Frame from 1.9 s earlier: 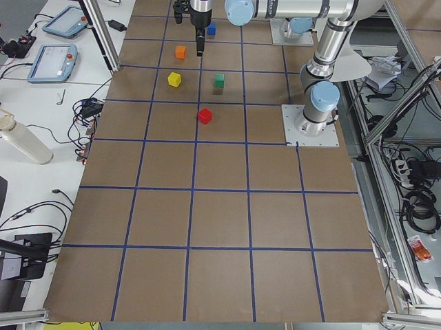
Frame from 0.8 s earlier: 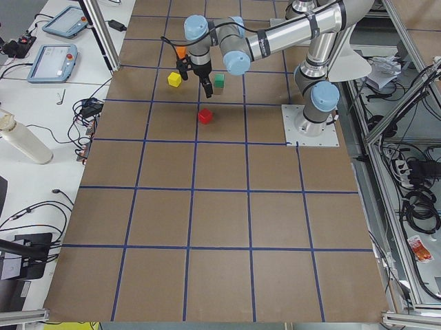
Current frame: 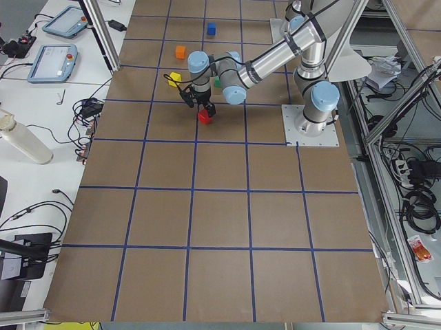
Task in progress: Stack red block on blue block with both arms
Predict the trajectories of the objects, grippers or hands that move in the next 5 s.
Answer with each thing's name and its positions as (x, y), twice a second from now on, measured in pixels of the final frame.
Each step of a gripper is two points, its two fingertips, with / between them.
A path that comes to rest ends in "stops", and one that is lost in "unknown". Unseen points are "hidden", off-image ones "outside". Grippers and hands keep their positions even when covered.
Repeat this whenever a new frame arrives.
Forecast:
red block: (205, 116) (205, 117) (200, 103) (193, 81) (203, 59) (208, 54) (210, 57) stops
robot's left gripper: (211, 117)/(201, 105) (213, 120)/(203, 109) (206, 115)/(200, 108) (196, 81)/(194, 74) (206, 57)/(205, 51) (211, 55)/(210, 49) (212, 58)/(211, 51) (199, 54)/(198, 43) (190, 59)/(186, 46) (193, 60)/(190, 46) (197, 59)/(195, 44)
robot's right gripper: outside outside outside outside outside outside outside outside (207, 17)/(210, 7) (206, 47)/(210, 37) (208, 58)/(213, 47)

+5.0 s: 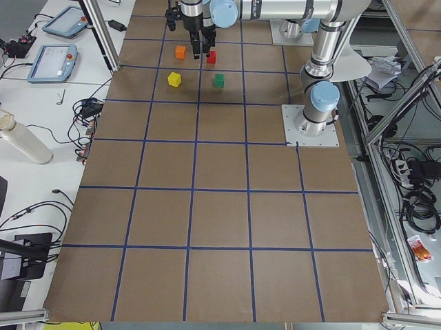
red block: (211, 58) (211, 58) (211, 58) (211, 48) (211, 31) (212, 24) stops
robot's right gripper: (208, 58)/(213, 47) (210, 60)/(214, 50) (209, 62)/(213, 53) (208, 58)/(210, 52) (209, 31)/(210, 25) (212, 20)/(213, 14) (211, 21)/(212, 16) (210, 23)/(210, 18) stops

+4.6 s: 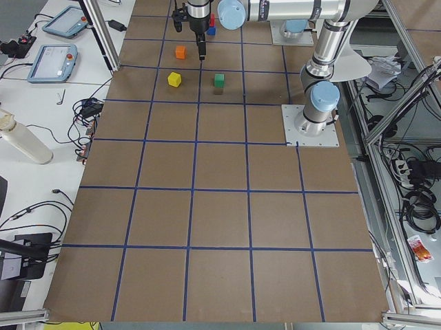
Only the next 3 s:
robot's right gripper: (208, 24)/(208, 19) (209, 24)/(209, 18) (209, 24)/(210, 19) (210, 25)/(210, 19) (208, 20)/(208, 13) outside outside

